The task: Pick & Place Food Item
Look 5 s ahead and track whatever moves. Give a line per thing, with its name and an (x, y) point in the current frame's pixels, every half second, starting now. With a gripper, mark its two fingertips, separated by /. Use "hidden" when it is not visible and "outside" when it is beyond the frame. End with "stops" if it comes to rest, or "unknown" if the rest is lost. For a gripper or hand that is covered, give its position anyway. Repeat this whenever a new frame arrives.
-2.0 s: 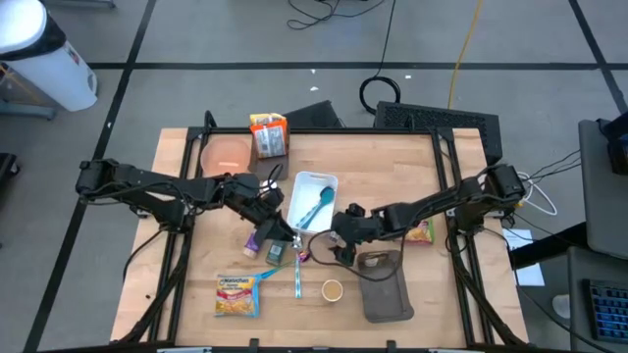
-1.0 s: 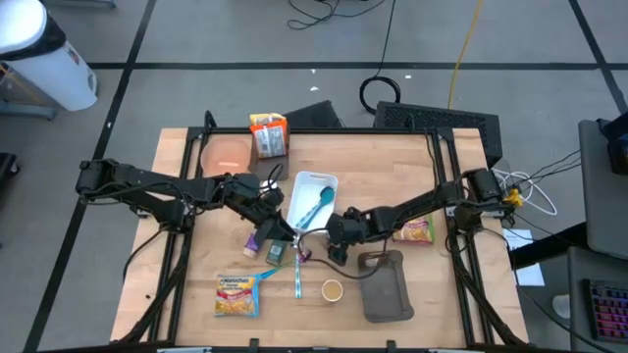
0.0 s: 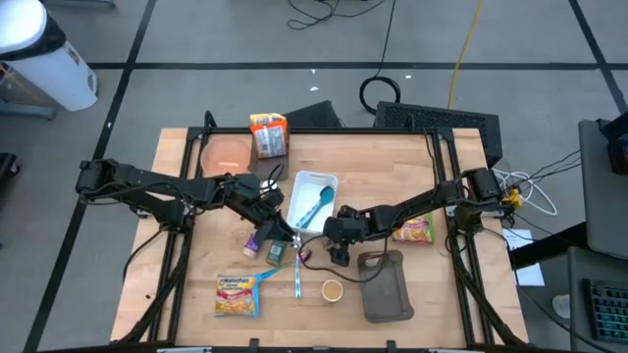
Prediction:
clear spice jar with brown contents: (332, 242) (333, 242) (335, 241) hidden hidden (338, 205) (336, 190) (336, 187) stops
robot's left gripper: (294, 235)/(293, 240) (294, 235)/(293, 240) (294, 235)/(293, 240) (294, 235)/(293, 240) (295, 234)/(294, 239) (309, 192)/(310, 191) (317, 177)/(317, 175) (326, 179)/(326, 175) (332, 185)/(340, 188) stops
robot's right gripper: (327, 250)/(332, 230) (330, 247)/(332, 235) (332, 250)/(334, 239) (338, 246)/(340, 234) (335, 239)/(336, 228) (338, 207)/(341, 195) (331, 194)/(333, 182) (333, 195)/(335, 183) (334, 193)/(336, 181) (334, 193)/(335, 180) (331, 188)/(334, 176)

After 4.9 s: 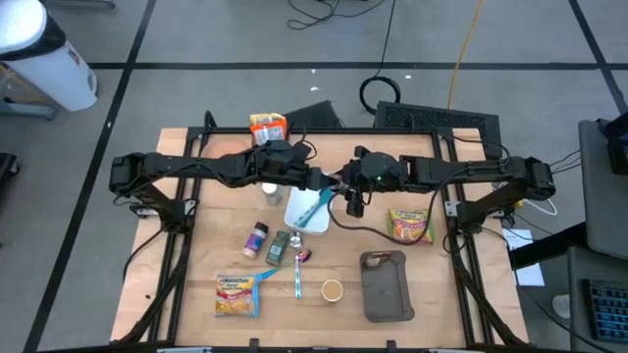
clear spice jar with brown contents: (337, 182) (337, 181) (337, 180) (336, 180) (337, 179) (336, 185) (334, 196) (331, 208) (331, 210) stops
robot's left gripper: (332, 181)/(338, 183) (333, 180)/(338, 182) (333, 180)/(338, 182) (333, 179)/(338, 181) (333, 177)/(337, 180) (322, 158)/(326, 167) (326, 175)/(326, 187) (331, 201)/(330, 214) (335, 206)/(333, 219) (336, 210)/(333, 224) (339, 209)/(335, 223)
robot's right gripper: (331, 188)/(334, 176) (330, 187)/(333, 175) (330, 186)/(332, 174) (329, 186)/(332, 172) (328, 188)/(332, 171) (344, 182)/(348, 166) (352, 197)/(352, 182) (342, 211)/(343, 197) (336, 221)/(333, 208) stops

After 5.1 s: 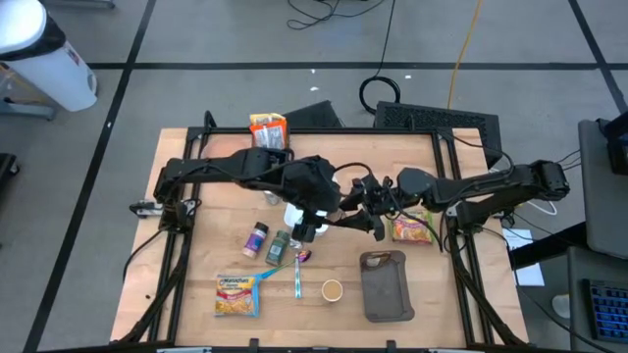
clear spice jar with brown contents: (332, 213) (341, 199) (344, 191) (346, 187) (349, 185) (352, 182) (352, 183) (352, 184) (351, 184) (359, 176) (366, 166)
robot's left gripper: (339, 208)/(335, 222) (344, 191)/(341, 207) (348, 180)/(346, 196) (348, 173)/(347, 189) (348, 170)/(347, 186) (348, 166)/(347, 182) (350, 176)/(348, 192) (349, 176)/(347, 192) (352, 170)/(350, 194) (350, 166)/(352, 194) (338, 153)/(346, 172)
robot's right gripper: (334, 219)/(330, 208) (345, 196)/(338, 189) (349, 191)/(342, 184) (351, 188)/(344, 181) (351, 187)/(344, 181) (351, 191)/(341, 184) (352, 187)/(343, 180) (352, 187)/(344, 181) (351, 187)/(344, 181) (358, 177)/(350, 170) (363, 172)/(355, 162)

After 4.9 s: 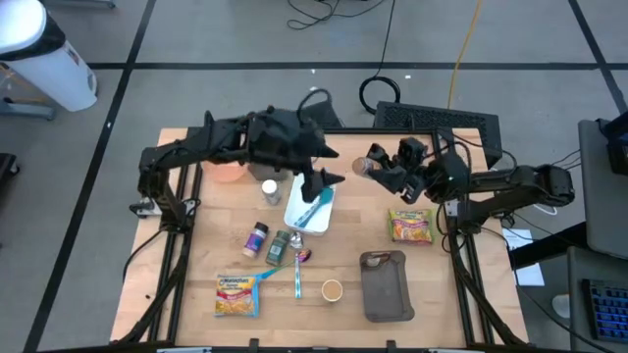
clear spice jar with brown contents: (366, 168) (364, 157) (361, 147) (362, 125) (363, 117) (364, 116) (363, 116) (364, 123) (344, 134) (323, 150) (317, 160)
robot's left gripper: (339, 155)/(345, 178) (344, 150)/(351, 159) (349, 142)/(358, 149) (363, 123)/(373, 130) (370, 116)/(379, 127) (371, 117)/(378, 126) (371, 117)/(377, 125) (372, 122)/(376, 131) (351, 127)/(356, 140) (327, 144)/(330, 160) (323, 152)/(325, 168)
robot's right gripper: (368, 170)/(359, 162) (357, 168)/(354, 153) (356, 154)/(356, 139) (353, 131)/(360, 115) (354, 122)/(363, 107) (355, 121)/(364, 106) (354, 124)/(363, 109) (349, 132)/(362, 109) (352, 152)/(360, 129) (350, 169)/(354, 149) (334, 169)/(336, 156)

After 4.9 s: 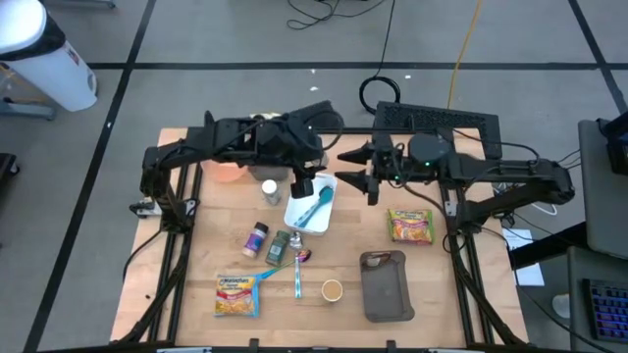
robot's left gripper: (324, 150)/(326, 166) (325, 154)/(327, 170) (331, 152)/(334, 169) (336, 149)/(339, 166) (341, 146)/(344, 163) (341, 142)/(344, 159) (317, 143)/(318, 160) (309, 141)/(309, 157) (306, 150)/(306, 166) stops
robot's right gripper: (335, 172)/(338, 157) (336, 163)/(337, 159) (336, 163)/(336, 162) (336, 164)/(336, 164) (335, 165)/(335, 165) (331, 171)/(331, 171) (333, 165)/(333, 161) (326, 158)/(327, 152) (311, 157)/(314, 153) (305, 157)/(307, 155) (304, 158)/(307, 156)

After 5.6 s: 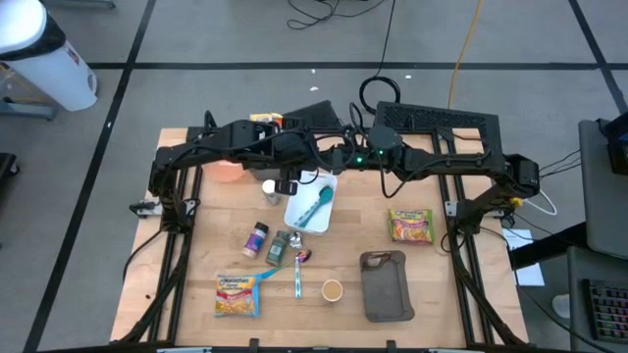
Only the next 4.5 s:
clear spice jar with brown contents: hidden hidden hidden (308, 176) (354, 208) (382, 250) hidden hidden hidden hidden
robot's left gripper: (307, 148)/(305, 163) (307, 148)/(305, 163) (312, 147)/(311, 167) (303, 158)/(304, 179) (284, 152)/(288, 172) (315, 151)/(319, 168) (336, 173)/(341, 185) (342, 188)/(343, 199) (334, 204)/(326, 216) (323, 194)/(311, 208)
robot's right gripper: (304, 158)/(307, 157) (305, 160)/(307, 158) (305, 160)/(307, 158) (317, 179)/(319, 174) (358, 212)/(357, 204) (390, 257)/(387, 245) (399, 269)/(394, 256) (398, 279)/(392, 266) (396, 273)/(391, 262) (398, 272)/(393, 261)

